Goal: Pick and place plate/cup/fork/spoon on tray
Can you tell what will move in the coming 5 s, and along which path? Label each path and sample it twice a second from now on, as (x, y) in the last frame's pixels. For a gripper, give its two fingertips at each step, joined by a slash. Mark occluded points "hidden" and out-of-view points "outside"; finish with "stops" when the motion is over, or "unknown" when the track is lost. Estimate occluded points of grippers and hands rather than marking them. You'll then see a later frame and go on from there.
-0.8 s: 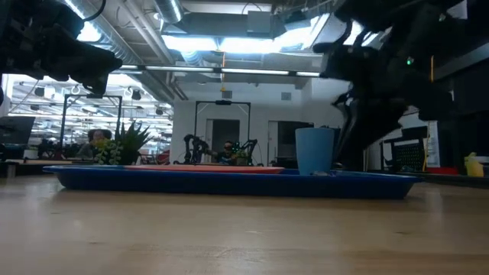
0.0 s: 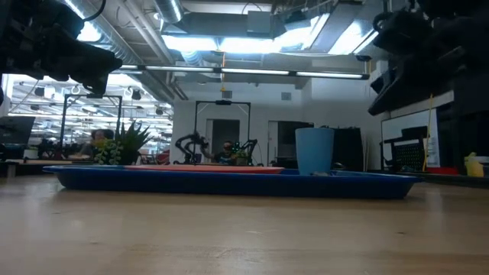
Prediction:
robot's left gripper: (120, 62)/(114, 57) (120, 62)/(114, 57) (120, 62)/(114, 57) (120, 62)/(114, 57) (120, 62)/(114, 57) (120, 62)/(114, 57) (120, 62)/(114, 57) (127, 79)/(122, 75) stops
robot's right gripper: (367, 113)/(365, 114) (382, 118)/(380, 119) (388, 109)/(386, 110) (391, 91)/(388, 93) (387, 66)/(386, 68) (400, 61)/(397, 63) (400, 61)/(397, 64) (395, 64)/(392, 66) stops

